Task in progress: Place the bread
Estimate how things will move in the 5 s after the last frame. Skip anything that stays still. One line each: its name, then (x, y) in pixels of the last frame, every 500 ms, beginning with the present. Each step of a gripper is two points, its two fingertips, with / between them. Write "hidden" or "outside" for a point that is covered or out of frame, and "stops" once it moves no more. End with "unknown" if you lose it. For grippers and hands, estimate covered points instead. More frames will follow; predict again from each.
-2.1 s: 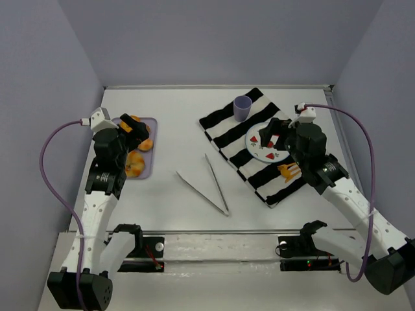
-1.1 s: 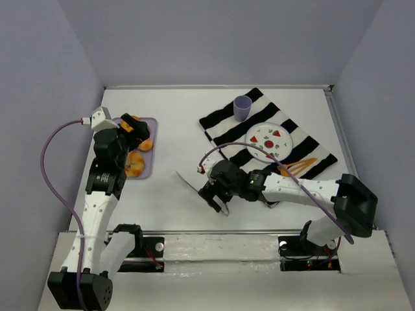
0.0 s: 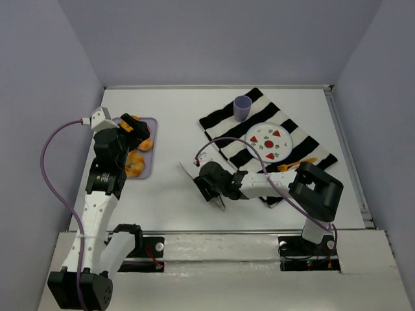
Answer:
metal tongs: (205, 183) (202, 172) (171, 165) (160, 167) (155, 168) (156, 165) (178, 148) (256, 131) (283, 141) (282, 150) (281, 143)
large ring-shaped bread: (134, 164) (134, 164) (134, 164) (134, 164) (133, 164) (134, 159) (155, 138) (242, 106) (278, 122) (279, 136) (274, 136)
robot's left gripper: (126, 134)/(145, 123) (127, 134)/(146, 123) (124, 137)/(142, 124) (122, 139)/(139, 125) stops
robot's right gripper: (204, 191)/(214, 183) (201, 177)/(208, 172) (171, 172)/(178, 166) (158, 177)/(167, 169) (154, 176)/(164, 170) (158, 173)/(163, 170) (169, 150)/(175, 148) (254, 133)/(261, 134) (282, 148)/(288, 151) (278, 151)/(287, 156) (277, 150)/(289, 156)

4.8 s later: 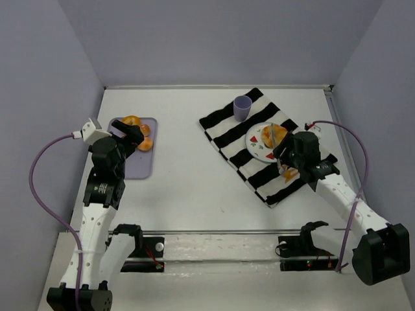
metal tongs: (280, 148) (282, 136) (194, 139) (171, 143) (165, 147) (165, 150) (177, 148) (252, 147) (265, 150) (272, 145) (237, 157)
small round bread roll: (145, 144) (145, 144) (145, 144) (145, 144) (145, 144) (145, 145) (153, 137) (242, 127) (257, 135) (255, 138) (255, 139)
robot's right gripper: (275, 150)/(287, 155) (276, 138)/(287, 142) (192, 147)/(199, 141) (166, 155)/(174, 147) (163, 155)/(171, 147) (166, 155)/(169, 152) (178, 153)/(181, 150) (260, 148)/(266, 149) (259, 152)/(270, 154) (267, 148)/(278, 150) (237, 154)/(246, 152)

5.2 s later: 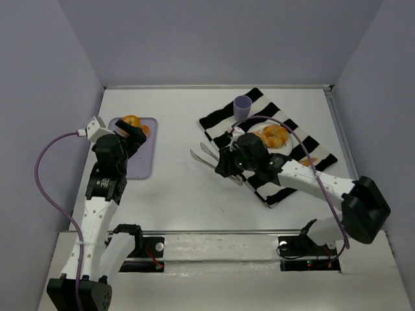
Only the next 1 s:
metal tongs: (217, 165) (206, 179) (202, 181)
robot's right gripper: (216, 169)/(224, 166) (203, 187)/(217, 181) (204, 163)/(223, 157)

